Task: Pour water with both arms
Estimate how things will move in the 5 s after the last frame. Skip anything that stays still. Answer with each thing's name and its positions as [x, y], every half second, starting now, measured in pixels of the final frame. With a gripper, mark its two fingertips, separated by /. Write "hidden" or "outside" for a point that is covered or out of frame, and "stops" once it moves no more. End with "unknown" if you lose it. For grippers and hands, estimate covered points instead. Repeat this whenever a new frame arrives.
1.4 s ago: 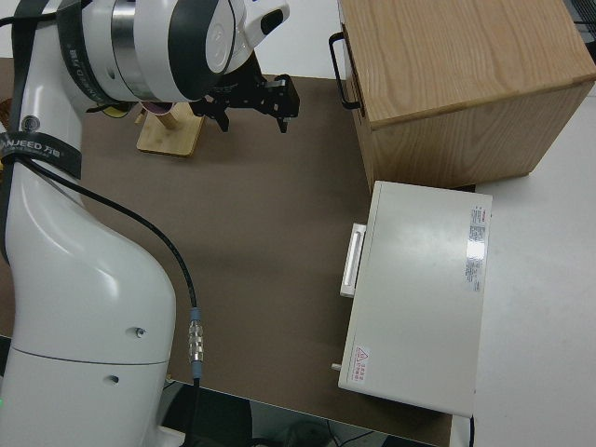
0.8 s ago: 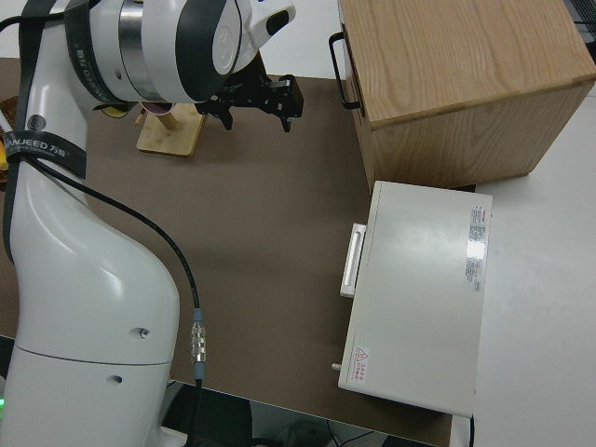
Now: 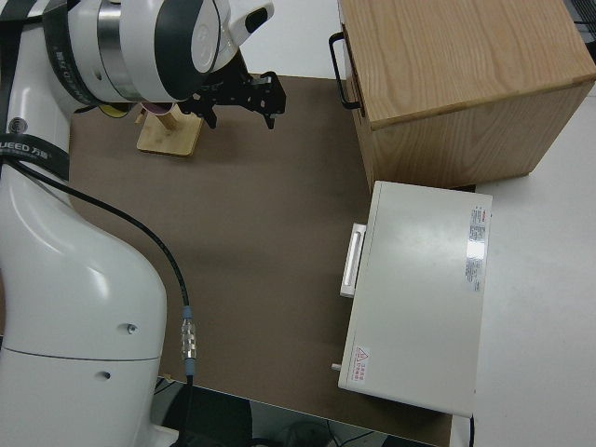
right gripper: [213, 128]/[271, 129] [197, 115]/[247, 114] [181, 102]/[222, 99] [166, 91]/[200, 85] [156, 88]/[187, 78] [155, 88]/[184, 76] [157, 91]/[180, 79] [158, 92]/[176, 82] stops

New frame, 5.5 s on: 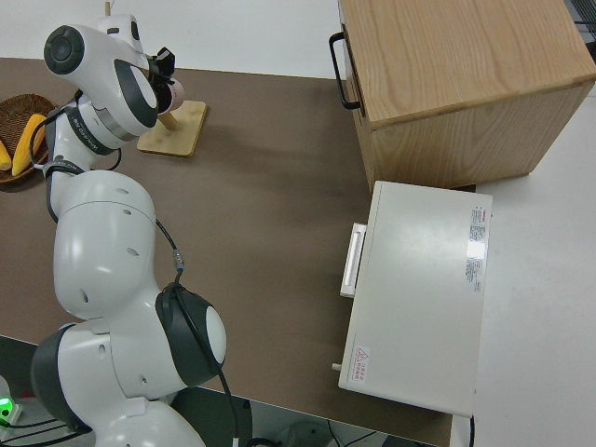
pink mug: [164, 95] [164, 95] [164, 95] [163, 95] [163, 96] [170, 94] [176, 91] [185, 91] [203, 101] [204, 111] [142, 128]
right gripper: [164, 90]/[172, 83] [164, 90]/[172, 83] [164, 90]/[172, 83] [163, 90]/[172, 83] [163, 90]/[171, 84] [170, 88]/[178, 82] [177, 86]/[186, 79] [187, 86]/[196, 79] [209, 97]/[219, 92] [214, 109]/[224, 106] [150, 130]/[159, 126]

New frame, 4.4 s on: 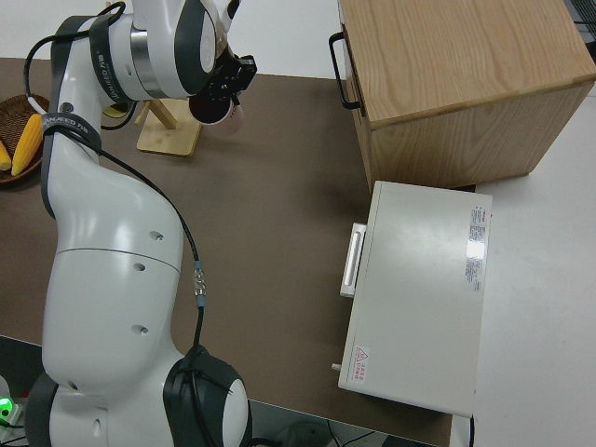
pink mug: [217, 108] [154, 124] [92, 141] [42, 157] [43, 172] [44, 188] [46, 198] [48, 200] [50, 202] [50, 203] hidden
right gripper: [226, 105]/[237, 102] [162, 126]/[172, 122] [99, 146]/[107, 142] [48, 167]/[55, 162] [48, 184]/[56, 181] [48, 202]/[56, 199] [49, 211]/[59, 212] [50, 209]/[64, 216] [52, 207]/[69, 220] [62, 188]/[94, 197] [112, 163]/[155, 167]

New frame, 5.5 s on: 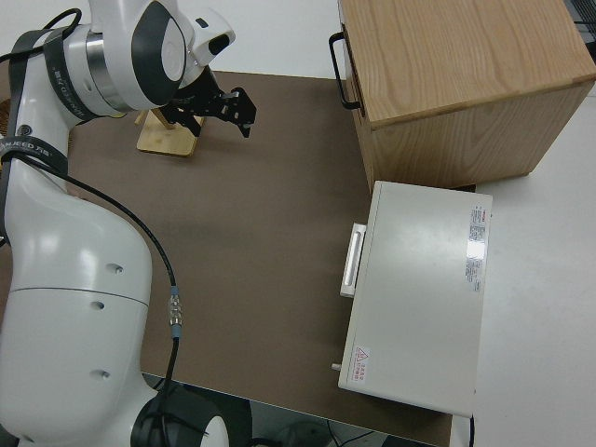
right gripper: [197, 136]/[247, 137] [225, 137]/[276, 142] [237, 132]/[289, 141] [227, 125]/[281, 133] stops

